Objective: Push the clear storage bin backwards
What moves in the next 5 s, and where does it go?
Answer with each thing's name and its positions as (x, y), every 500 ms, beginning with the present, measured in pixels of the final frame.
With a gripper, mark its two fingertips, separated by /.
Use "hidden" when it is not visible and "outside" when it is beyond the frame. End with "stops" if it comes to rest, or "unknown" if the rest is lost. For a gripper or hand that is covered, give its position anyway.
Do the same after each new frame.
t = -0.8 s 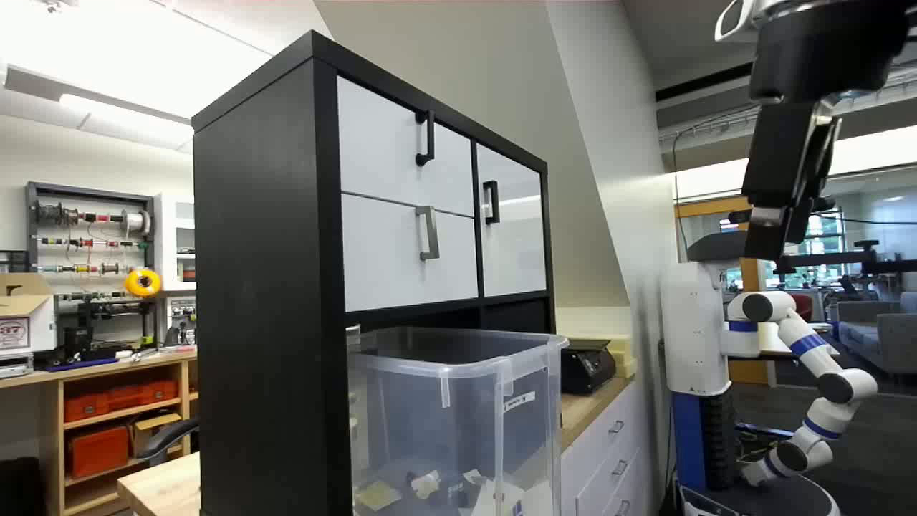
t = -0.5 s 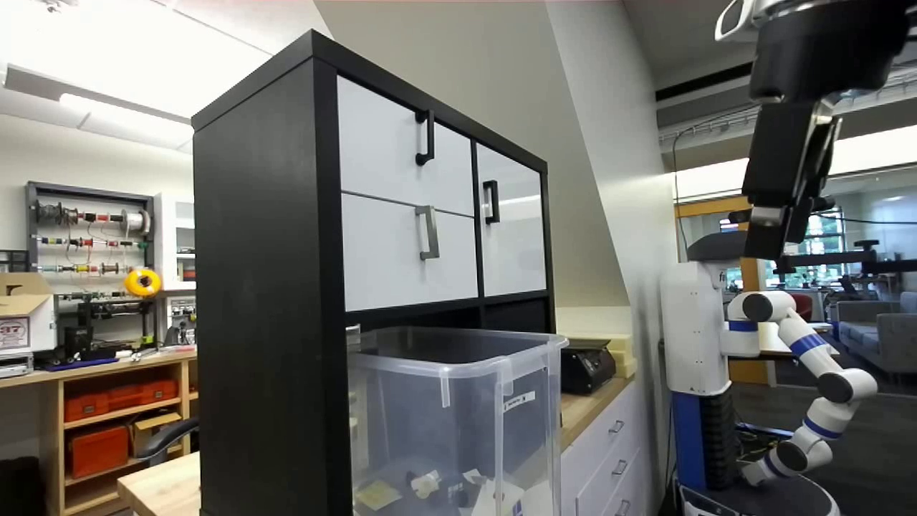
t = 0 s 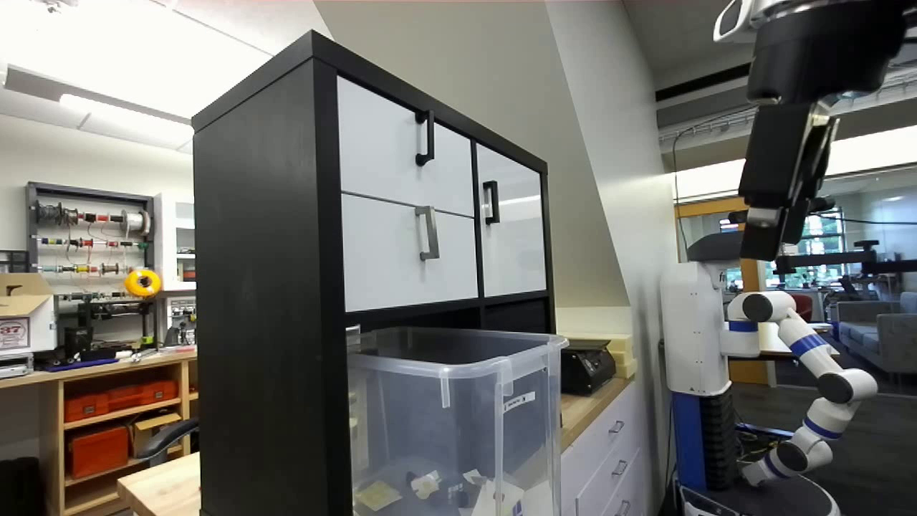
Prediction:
clear plastic storage bin: (443, 436) (443, 436) (443, 436) (443, 436) (443, 436) (443, 436) (443, 436) (443, 436) (437, 434) (421, 428) (402, 426)
black robot gripper: (755, 257)/(762, 258) (687, 308)/(694, 309) (606, 365)/(613, 367) (567, 389)/(573, 389) (549, 400)/(555, 400) (554, 418)/(559, 418) (543, 432)/(549, 432) (516, 434)/(522, 432) (493, 431)/(499, 429) (475, 422)/(482, 421) (445, 416)/(452, 414)

